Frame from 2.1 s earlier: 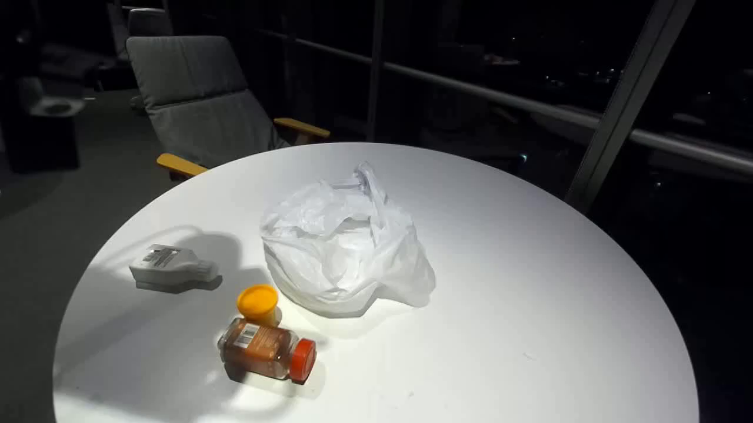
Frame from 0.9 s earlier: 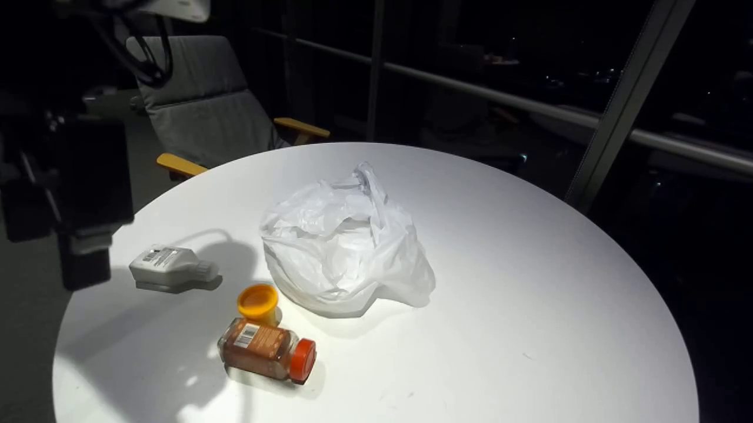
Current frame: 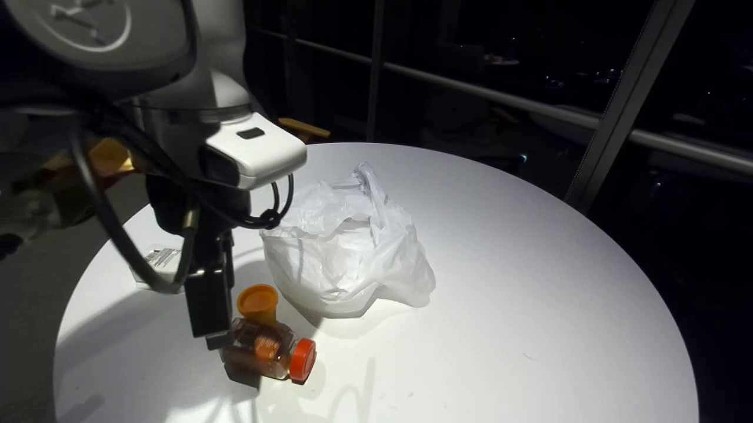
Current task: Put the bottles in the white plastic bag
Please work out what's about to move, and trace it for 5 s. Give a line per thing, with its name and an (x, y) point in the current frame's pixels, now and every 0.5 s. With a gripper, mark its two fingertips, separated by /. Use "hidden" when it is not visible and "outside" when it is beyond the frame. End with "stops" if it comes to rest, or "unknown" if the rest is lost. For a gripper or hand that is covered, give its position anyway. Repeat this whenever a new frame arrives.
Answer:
spice bottle with red cap: (267, 350) (267, 350) (267, 352) (263, 361) (260, 341) (282, 282) (292, 236) (301, 191) (324, 189) (324, 212) (322, 234)
gripper: (222, 340)/(222, 282) (251, 357)/(268, 295) (257, 376)/(286, 313) (253, 398)/(282, 348) (261, 375)/(280, 341) (299, 302)/(306, 271) (307, 148)/(305, 132) (310, 156)/(307, 145) (342, 182)/(338, 175) (333, 218)/(328, 211) (336, 228)/(329, 220)

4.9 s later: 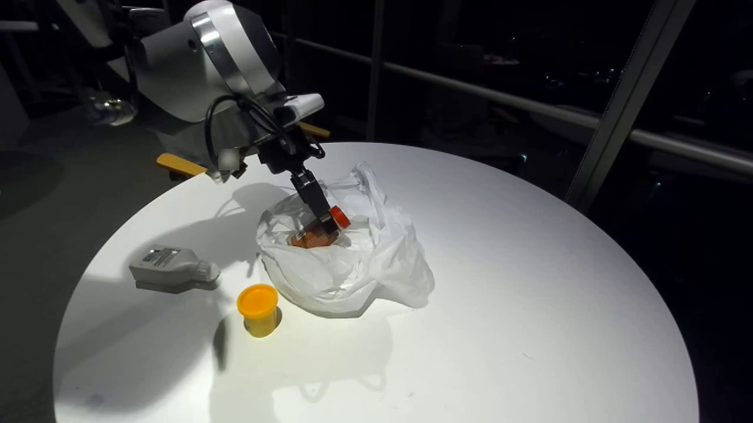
spice bottle with red cap: (319, 231) (331, 241) stops
yellow tub with orange lid: (258, 309) (258, 309) (258, 309) (256, 311) (254, 313) (253, 315) (253, 315) (252, 307) (251, 297) (293, 195) (315, 209)
gripper: (333, 230)/(328, 223) (350, 214)/(331, 204) (312, 210)/(277, 196) (237, 287)/(190, 265) (248, 312)/(203, 289) (266, 310)/(226, 287) (291, 316)/(255, 290) (269, 326)/(249, 309) (269, 317)/(249, 298) (314, 192)/(295, 181) (330, 209)/(314, 202)

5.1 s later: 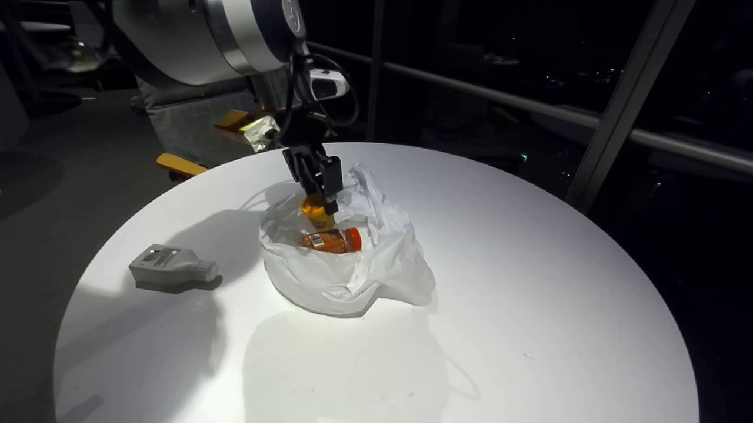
yellow tub with orange lid: (318, 213) (326, 220) (334, 227) (341, 234) stops
white plastic bag: (345, 247) (346, 252) (347, 258) stops
gripper: (333, 212)/(318, 204) (340, 211)/(327, 204) (345, 228)/(332, 221) (362, 234)/(343, 223) (320, 194)/(296, 175) (214, 230)/(198, 197) (126, 263)/(128, 220) (118, 274)/(122, 230) (147, 273)/(150, 232) (163, 282)/(171, 240) (167, 286)/(177, 244)

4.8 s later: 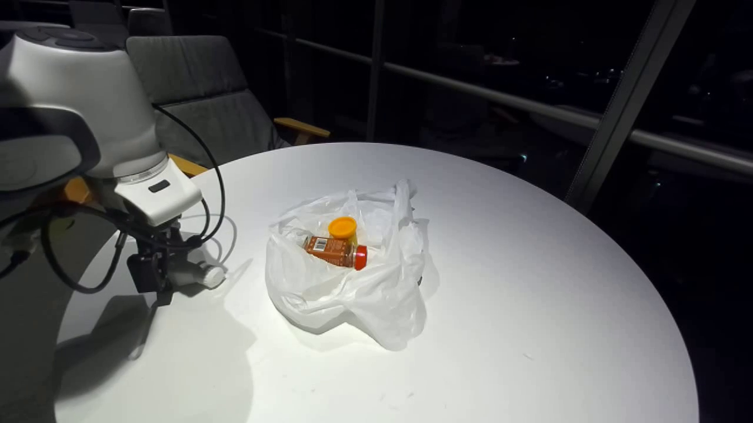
white bottle: (181, 266) (184, 266) (175, 266) (207, 229) (271, 182) (317, 179) (336, 201) (340, 226) (345, 235) (345, 243) (345, 243)
gripper: (166, 288)/(175, 246) (176, 282)/(185, 241) (175, 278)/(183, 251) (204, 242)/(205, 221) (288, 180)/(279, 167) (327, 178)/(316, 169) (345, 202)/(329, 195) (358, 226)/(338, 221) (365, 216)/(337, 213) (343, 185)/(308, 180) (306, 213)/(269, 196)

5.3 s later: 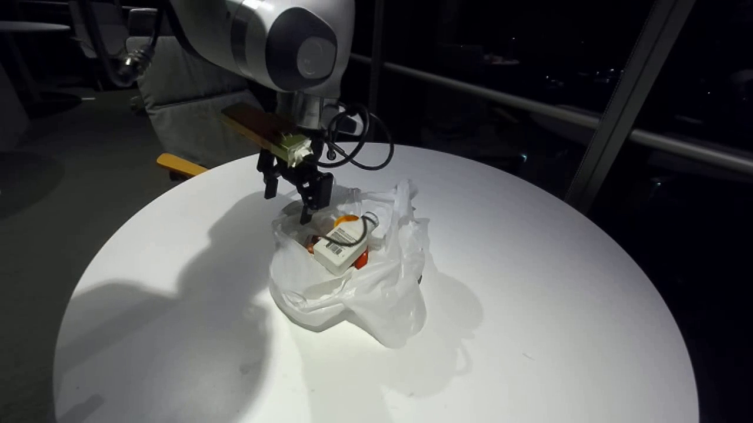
yellow tub with orange lid: (346, 230) (346, 230) (347, 230) (347, 230) (348, 230) (350, 231) (355, 236) (362, 242) (357, 243) hidden hidden
white bottle: (345, 243) (345, 243) (349, 254) (353, 266) (358, 278) (358, 278) (359, 278) (361, 278) (362, 278) hidden hidden
white plastic bag: (349, 262) (349, 262) (351, 263) (353, 264) (354, 266) (356, 266) (354, 255) (351, 237) (343, 225) (332, 209) (321, 192)
gripper: (305, 222)/(272, 199) (305, 228)/(280, 198) (323, 236)/(305, 202) (315, 233)/(301, 196) (302, 233)/(291, 200) (316, 223)/(312, 212) (322, 205)/(322, 205) (306, 155)/(305, 155) (298, 135)/(297, 135) (287, 99)/(285, 99) (281, 56)/(248, 65)

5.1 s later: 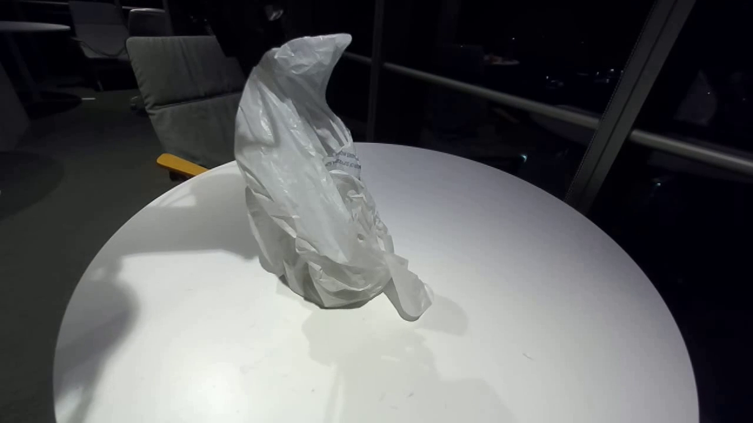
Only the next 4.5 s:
gripper: (282, 42)/(240, 54) outside (334, 117)/(294, 92) (373, 190)/(349, 153) (365, 210)/(349, 171) (350, 215)/(343, 185) (346, 191)/(345, 184) (349, 166)/(348, 161) (354, 61)/(352, 57) outside

